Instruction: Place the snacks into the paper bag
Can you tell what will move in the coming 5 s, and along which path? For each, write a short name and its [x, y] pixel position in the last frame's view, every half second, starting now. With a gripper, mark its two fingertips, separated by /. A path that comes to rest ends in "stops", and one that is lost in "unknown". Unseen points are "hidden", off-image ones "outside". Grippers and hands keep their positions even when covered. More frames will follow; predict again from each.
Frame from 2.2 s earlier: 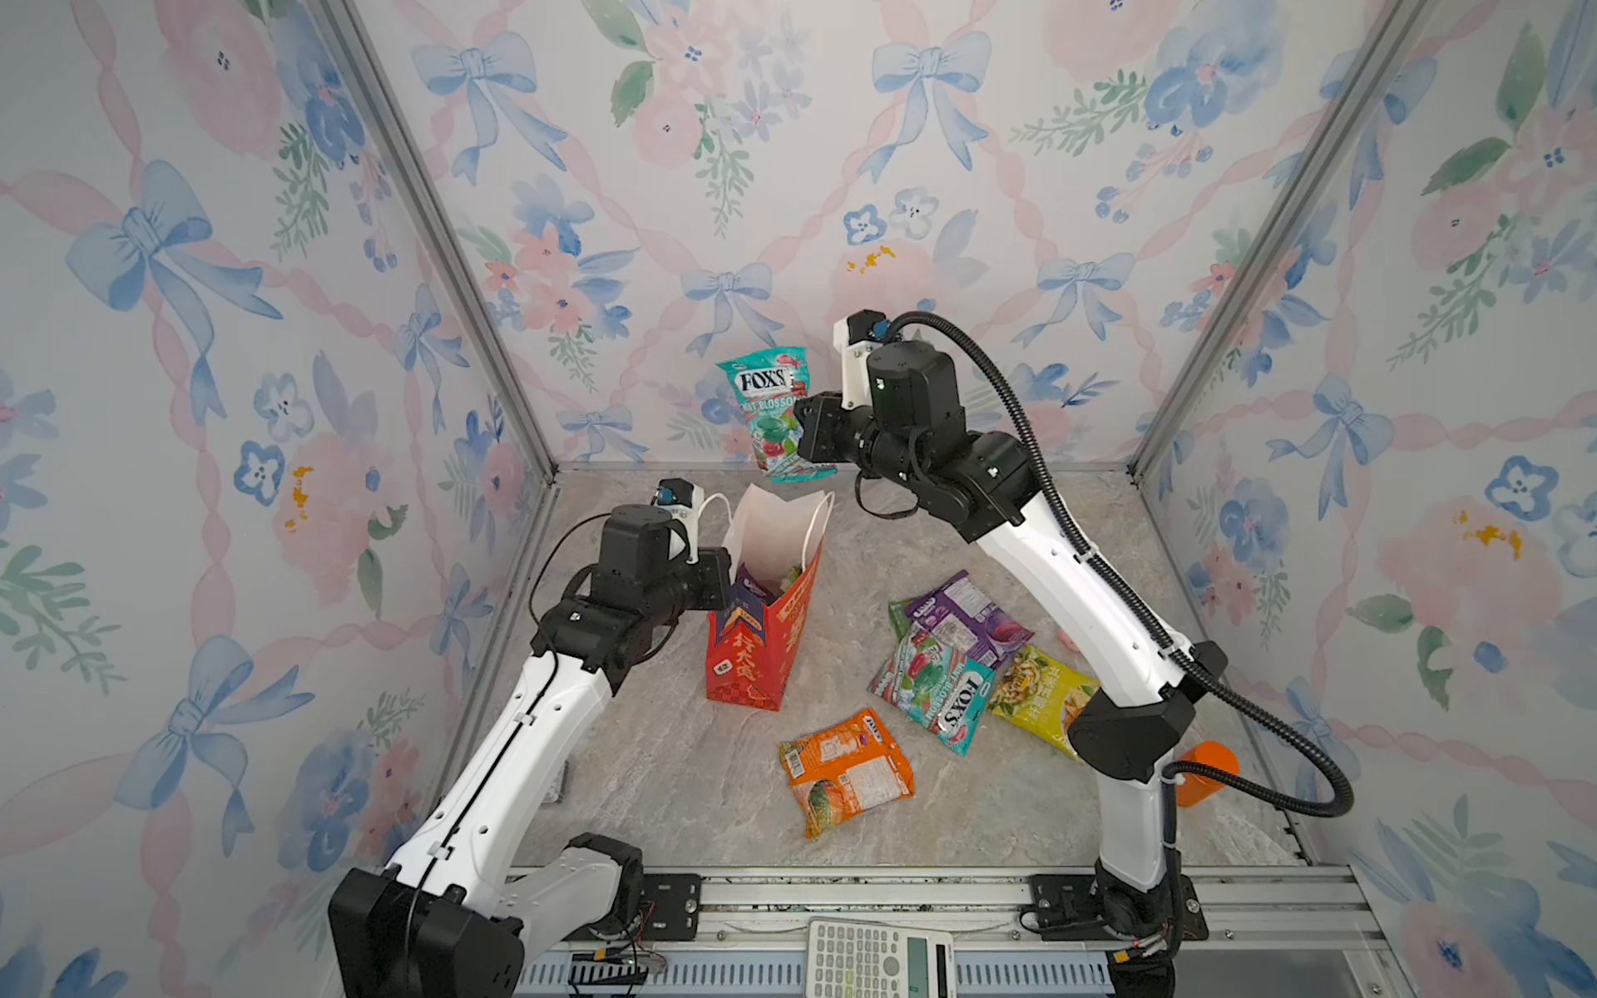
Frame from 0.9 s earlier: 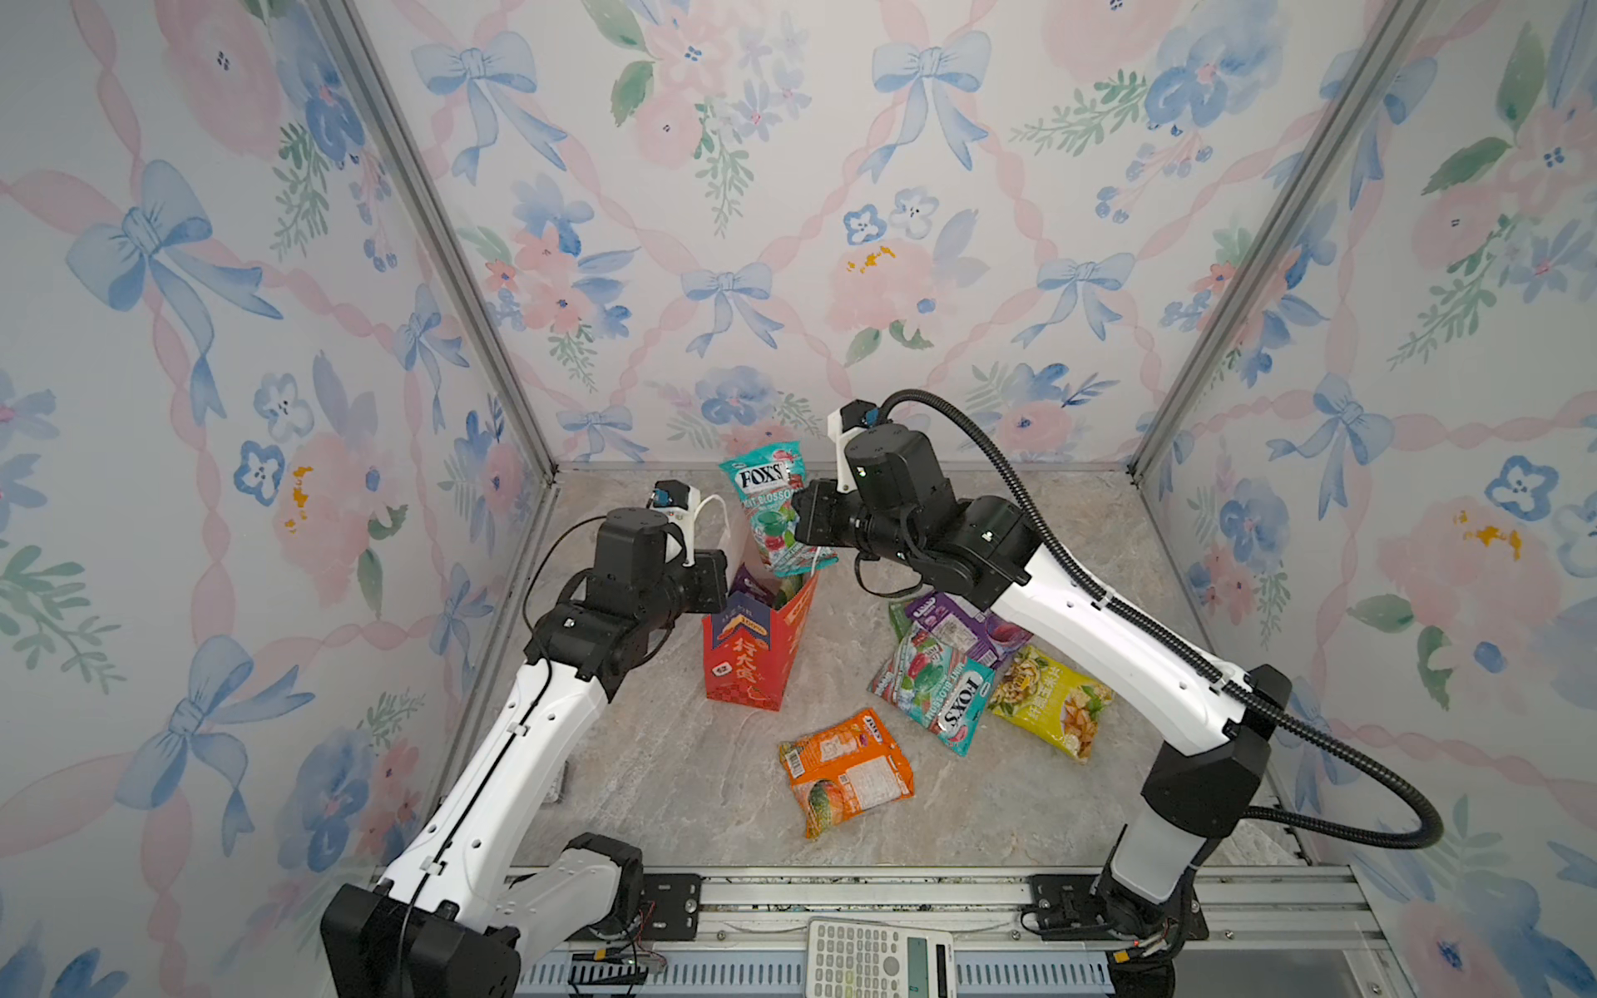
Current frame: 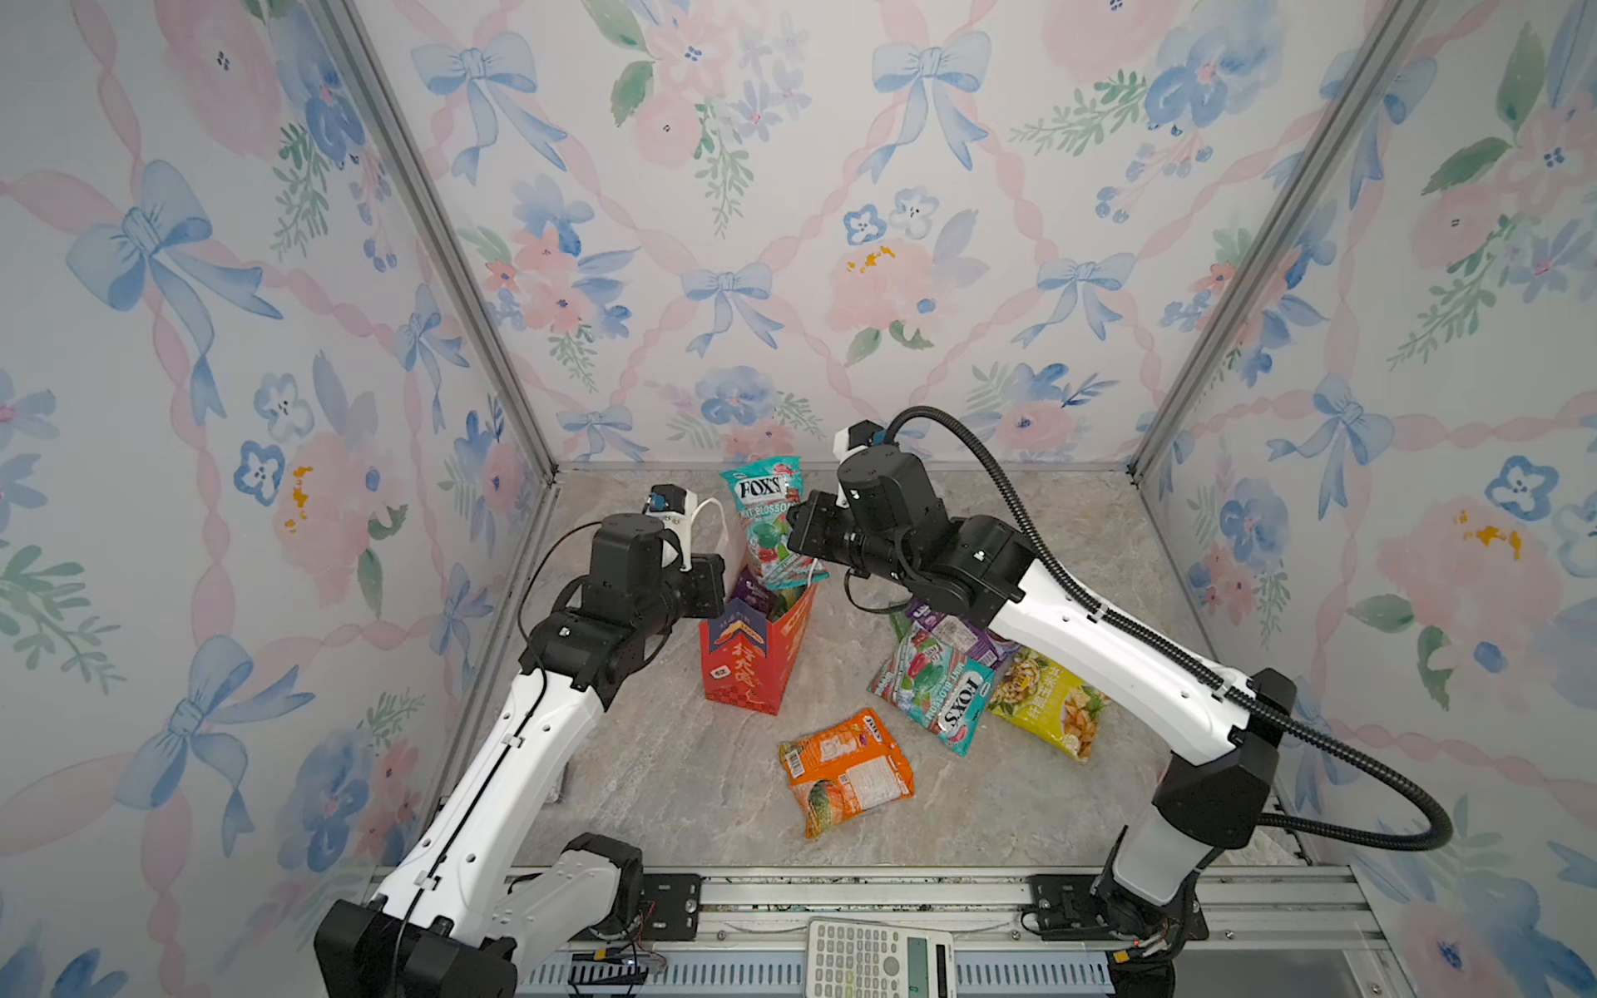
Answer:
teal Fox's candy packet: [774, 524] [791, 531] [796, 544] [798, 546] [808, 551] [794, 564] [770, 580] stops
robot's right gripper: [789, 513]/[790, 513] [806, 521]/[807, 521] [814, 534]/[816, 535] [818, 536]/[819, 537] [824, 544]/[825, 544] [809, 545]/[833, 551] [758, 524]/[796, 529] [738, 484]/[801, 476] [797, 486]/[872, 461] [918, 550]/[996, 537] [1023, 658]/[1076, 672]

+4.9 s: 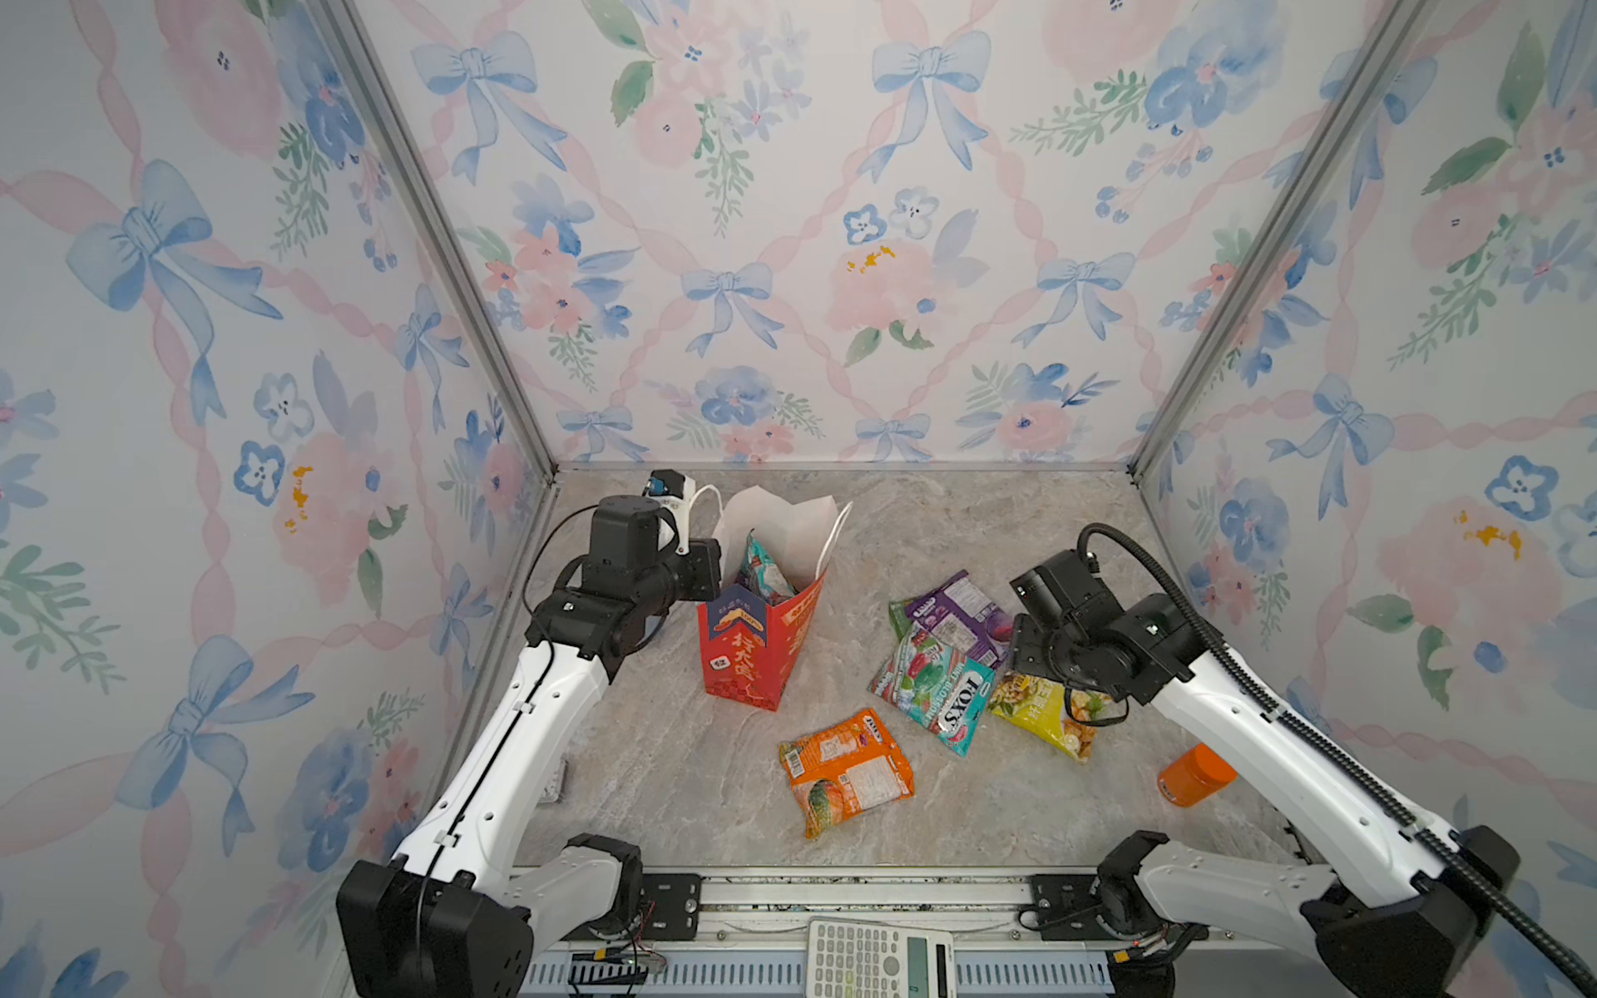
orange Fox's candy packet: [846, 768] [846, 768] [846, 768] [846, 768] [846, 768] [829, 768] [831, 751] [857, 704] [832, 759] [821, 783] [821, 783]
robot's right gripper: [1019, 646]/[1074, 657] [985, 711]/[1026, 725] [899, 736]/[931, 743] [880, 765]/[914, 771] [881, 776]/[918, 783] [893, 778]/[896, 779] [893, 738]/[894, 738] [878, 687]/[879, 687] [875, 649]/[876, 649] [866, 668]/[885, 668] [859, 745]/[895, 751]

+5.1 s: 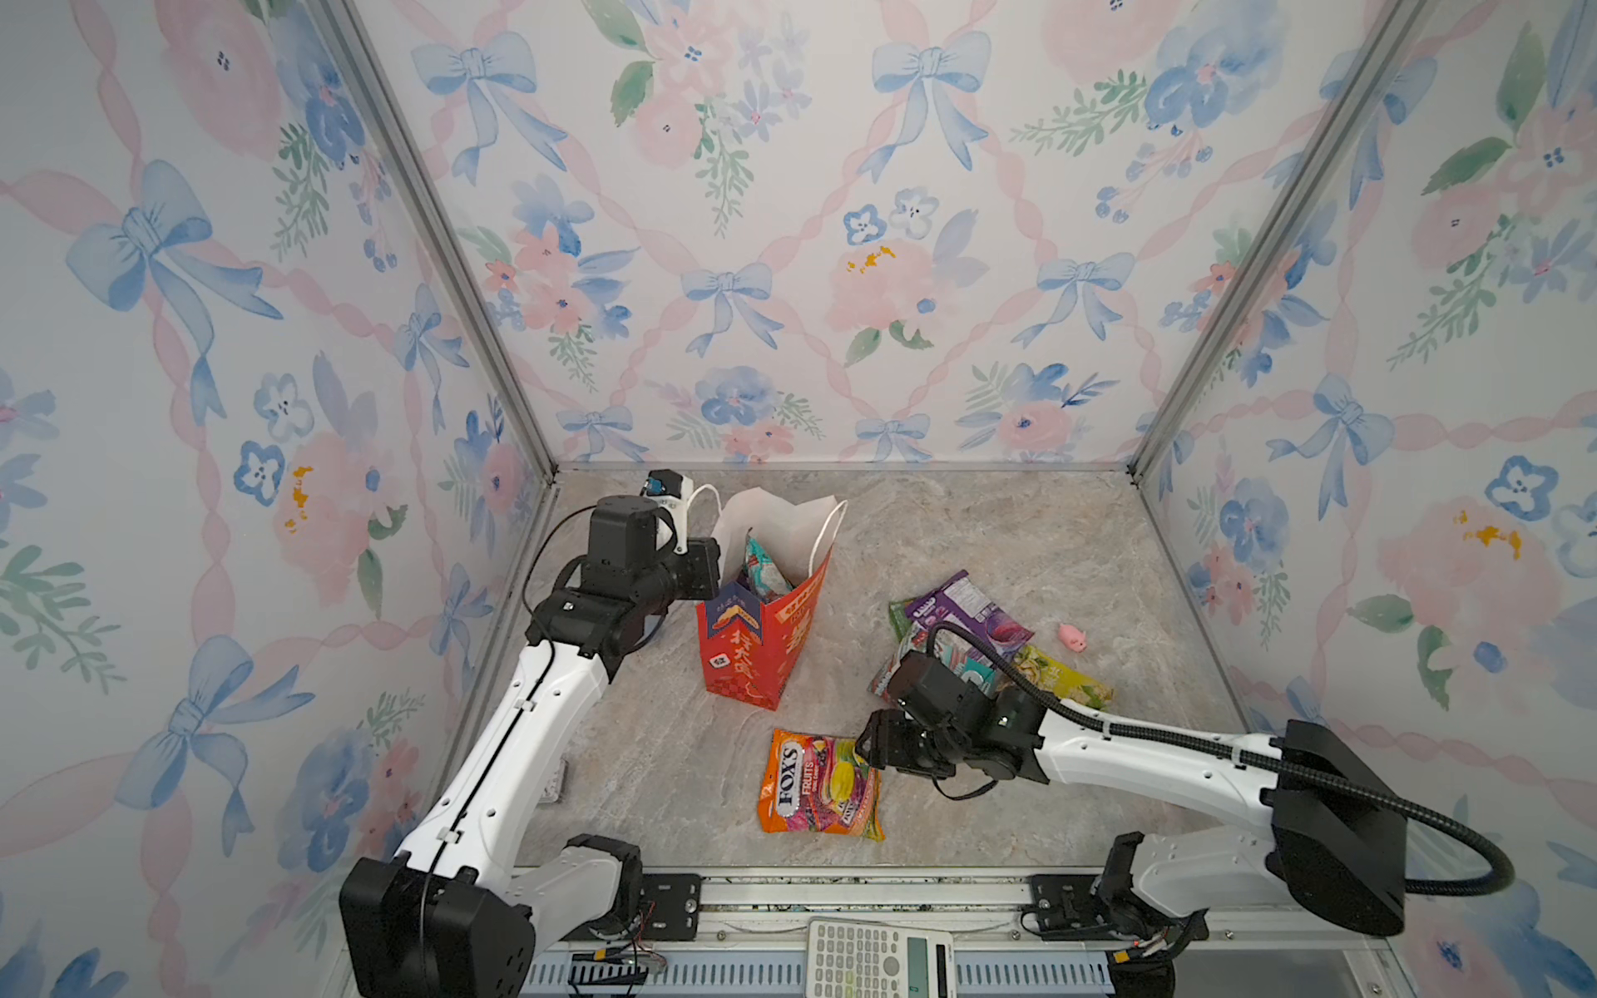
orange Fox's candy packet: [821, 783] [821, 783] [816, 788] [816, 788] [816, 788] [818, 782] [864, 719] [901, 632] [914, 533] [891, 432] [821, 424]
robot's right gripper: [857, 749]/[893, 756] [849, 761]/[884, 771] [863, 764]/[864, 765] [854, 752]/[882, 759] [839, 758]/[870, 765] [852, 755]/[854, 755] [880, 689]/[882, 690] [915, 613]/[917, 614] [945, 501]/[948, 502] [916, 406]/[919, 406] [838, 397]/[841, 397]

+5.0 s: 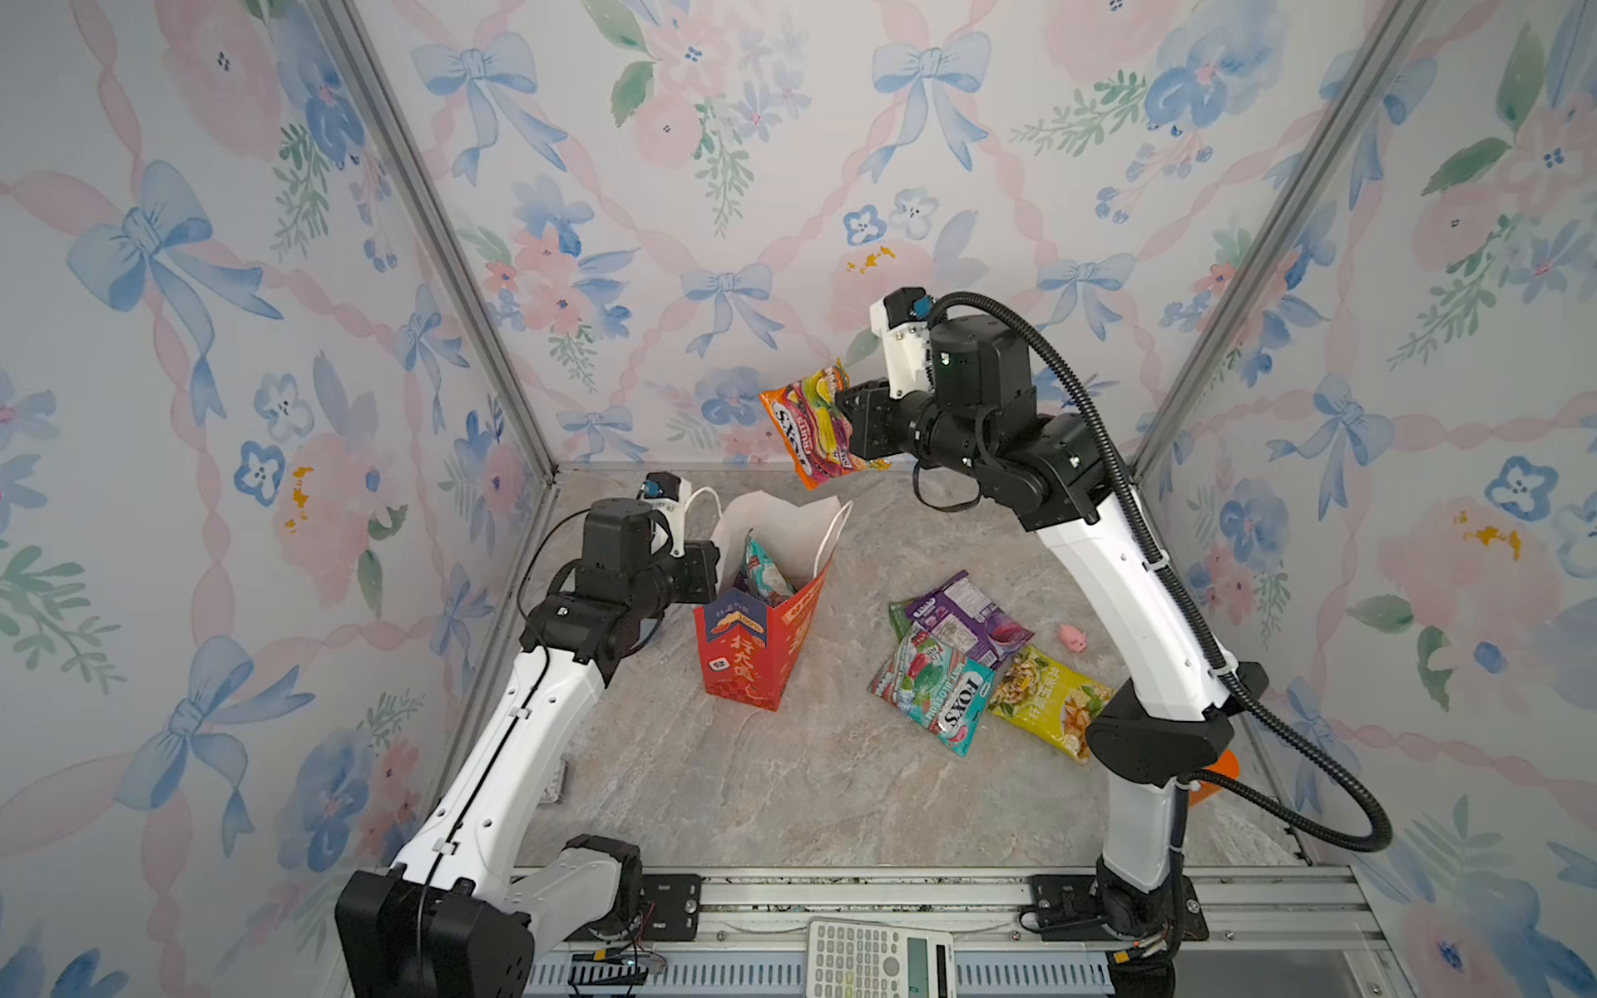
orange Fox's candy packet: [821, 424] [796, 529] [796, 543] [775, 566] [759, 576] stops
robot's right gripper: [838, 397]/[841, 397] [807, 492]/[809, 491] [807, 517]/[810, 516] [786, 553]/[788, 551] [755, 580]/[757, 579] [731, 573]/[766, 544] [746, 582]/[776, 556] [760, 589]/[773, 578] [753, 588]/[757, 585] [750, 590]/[753, 588] [737, 565]/[766, 547]

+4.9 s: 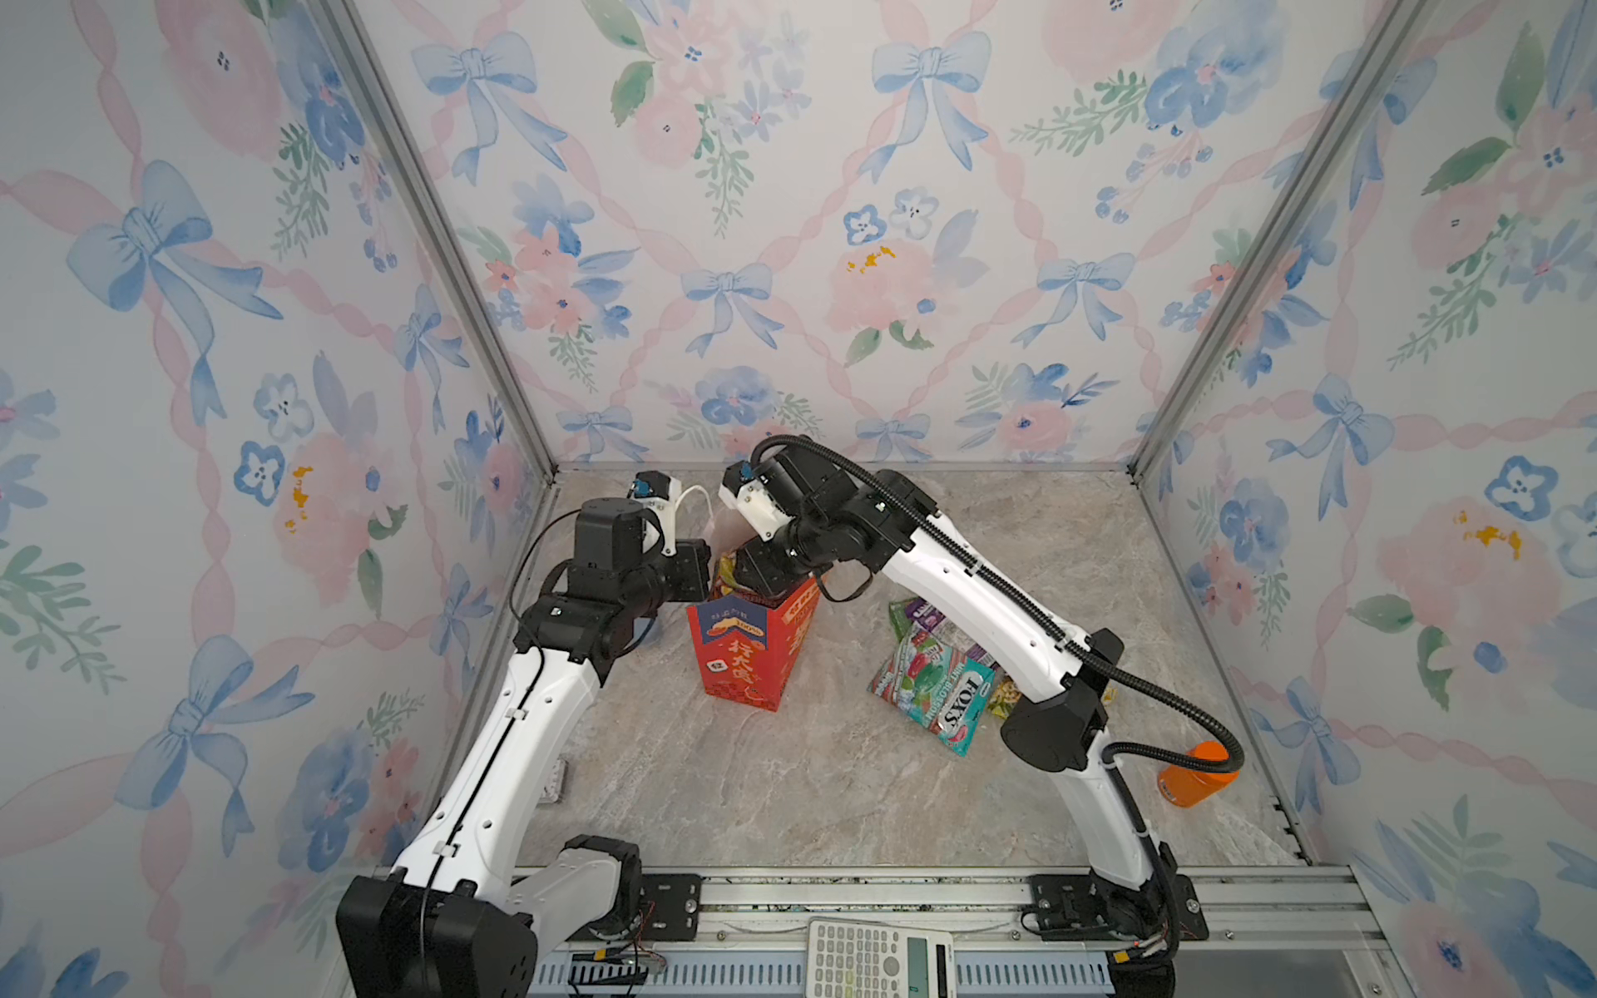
teal Fox's candy packet: [936, 686] [936, 686] [936, 686] [936, 686] [936, 686] [940, 683] [946, 679] [952, 674] [950, 627] [936, 543] [915, 479]
robot's right gripper: [738, 576]/[760, 561] [777, 524]/[817, 501] [919, 604]/[966, 603] [958, 680]/[1001, 699] [962, 684]/[997, 710] [956, 685]/[988, 712] [957, 681]/[966, 690] [972, 666]/[980, 671] [964, 609]/[973, 612] [952, 525]/[961, 526] [926, 463]/[936, 463]

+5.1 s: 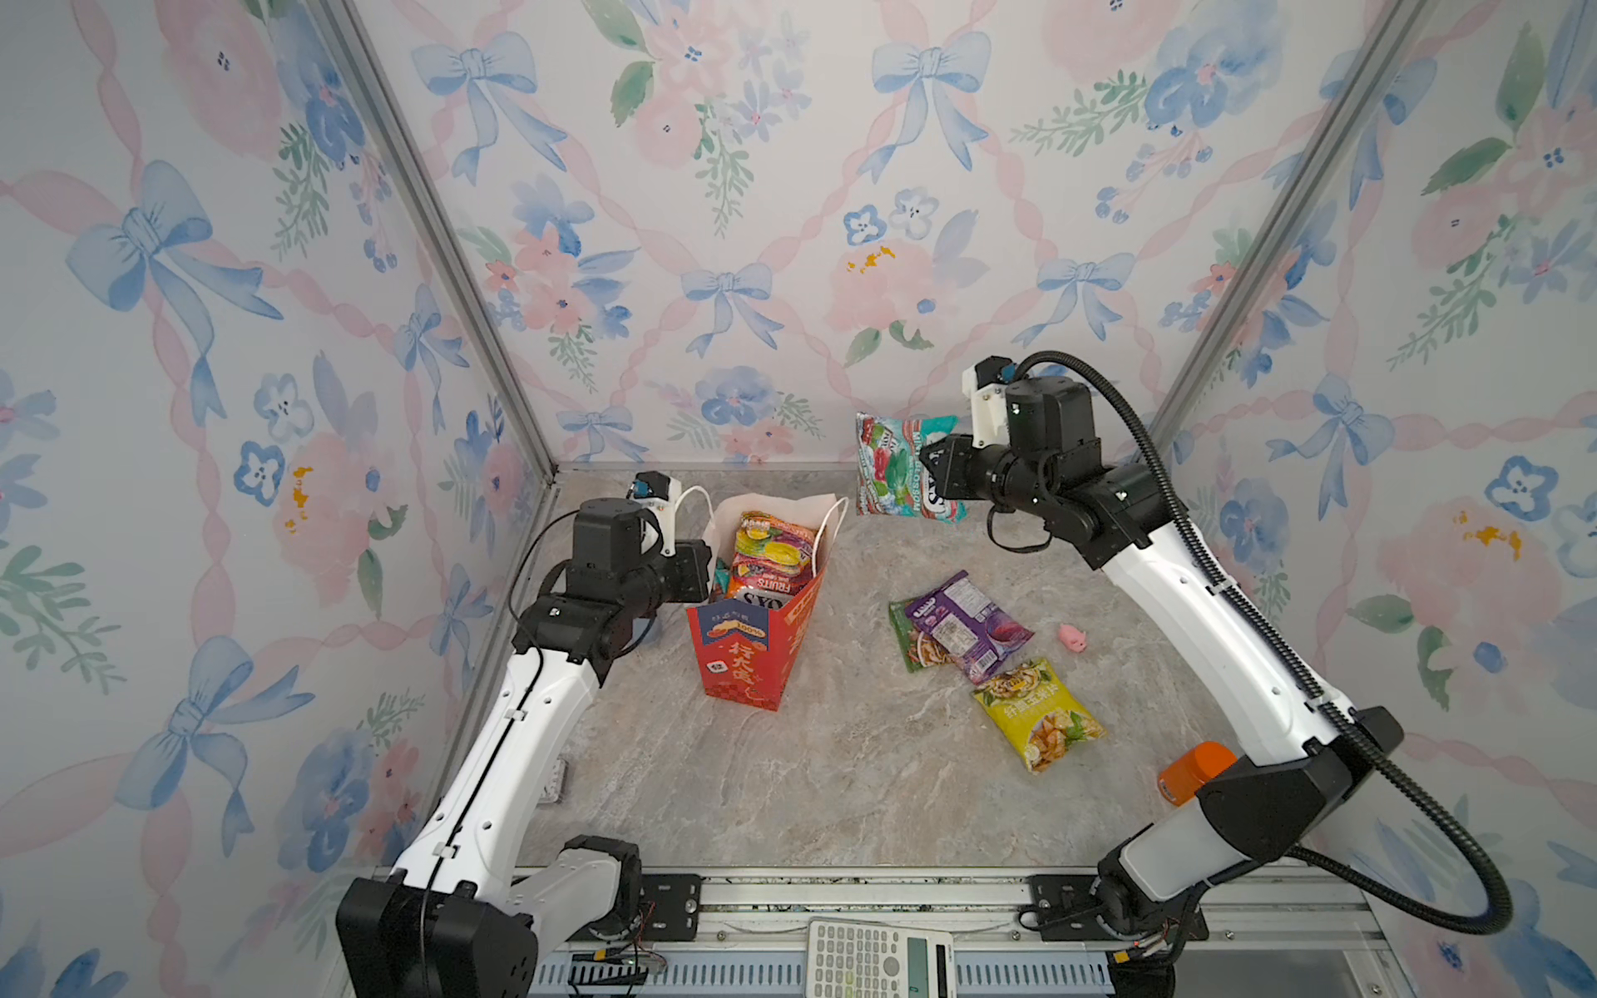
teal Fox's candy packet: [911, 467] [848, 422] [799, 479] [775, 531] [764, 546] [785, 552] [786, 552] [782, 553] [781, 554] [770, 567] [762, 571]
robot's right gripper: [922, 453]/[931, 453] [862, 411]/[871, 410] [809, 469]/[816, 464] [788, 515]/[795, 509] [776, 529]/[782, 522] [748, 507]/[788, 477] [783, 472]/[830, 447] [760, 513]/[800, 490] [771, 532]/[801, 512] [754, 552]/[773, 540] [725, 571]/[755, 552]

